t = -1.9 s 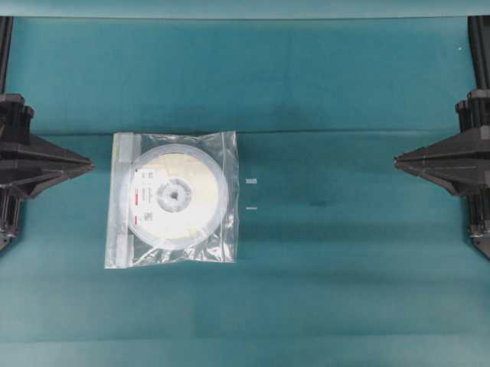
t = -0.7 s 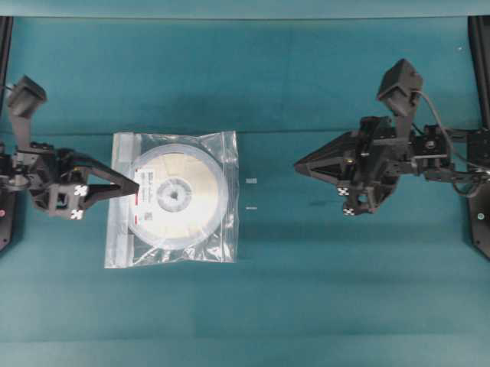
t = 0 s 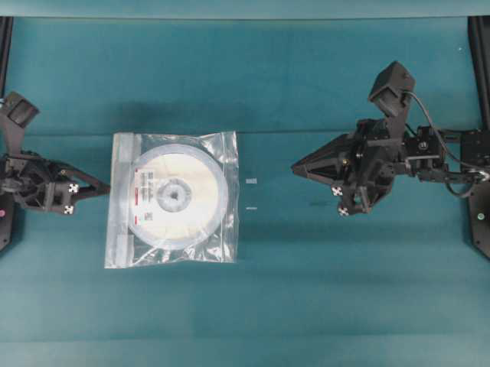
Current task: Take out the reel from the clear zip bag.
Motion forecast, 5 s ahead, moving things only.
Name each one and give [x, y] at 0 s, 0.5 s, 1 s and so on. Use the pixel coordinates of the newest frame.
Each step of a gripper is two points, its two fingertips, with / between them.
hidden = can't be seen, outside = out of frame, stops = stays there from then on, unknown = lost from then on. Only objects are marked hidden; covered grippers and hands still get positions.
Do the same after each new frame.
robot's left gripper: [127, 192]/[127, 192] [119, 180]/[134, 191] [117, 184]/[133, 192] [136, 185]/[152, 191] [141, 184]/[156, 191] [146, 189]/[149, 190] [149, 190]/[149, 190] stops
robot's right gripper: [300, 165]/[301, 163] [298, 163]/[299, 161] [298, 163]/[299, 161] [298, 164]/[299, 162] [298, 164]/[299, 162] [299, 165]/[300, 163] [277, 183]/[288, 175] [231, 192]/[257, 175] [217, 195]/[244, 181] [209, 193]/[236, 182] [212, 194]/[231, 185]

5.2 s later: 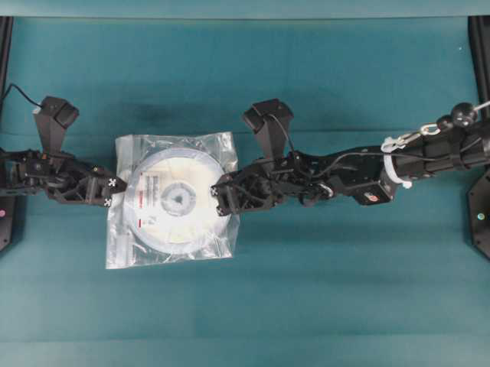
white labelled reel: [178, 200] [181, 202] [197, 201] [212, 201] [228, 200] [242, 201] [259, 201] [272, 202] [284, 203] [299, 200] [303, 200]
robot's right gripper: [207, 190]/[223, 183] [216, 188]/[220, 187] [240, 189]/[244, 188] [249, 190]/[253, 189] [269, 192]/[272, 191] [283, 193]/[286, 191] [299, 193]/[303, 192] [314, 194]/[317, 193] [326, 195]/[329, 194] [340, 189]/[344, 188] [345, 191]/[348, 190]

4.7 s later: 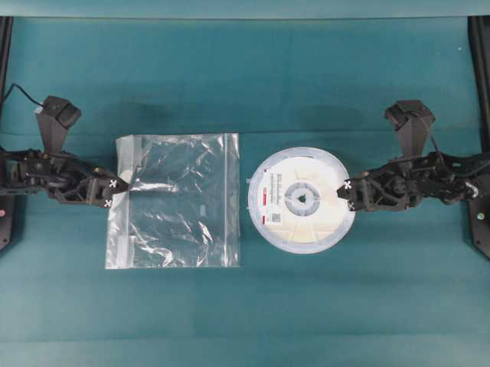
white labelled reel: [302, 200] [305, 200] [304, 202] [304, 203] [304, 203] [305, 204] [307, 205] [308, 204] stops
robot's left gripper: [151, 190]/[151, 190] [151, 190]/[151, 190] [153, 189]/[153, 189] [153, 189]/[153, 190] [147, 186]/[158, 192] [143, 182]/[162, 191] [134, 176]/[152, 186] [132, 176]/[150, 185] [133, 175]/[150, 184] [131, 172]/[149, 182] [127, 167]/[143, 178]
robot's right gripper: [343, 191]/[346, 190] [347, 192]/[350, 191] [343, 192]/[347, 191] [328, 199]/[357, 194] [327, 198]/[357, 193] [327, 201]/[359, 196] [332, 201]/[365, 196] [335, 197]/[369, 192] [339, 201]/[374, 195] [345, 197]/[380, 191] [342, 177]/[372, 167]

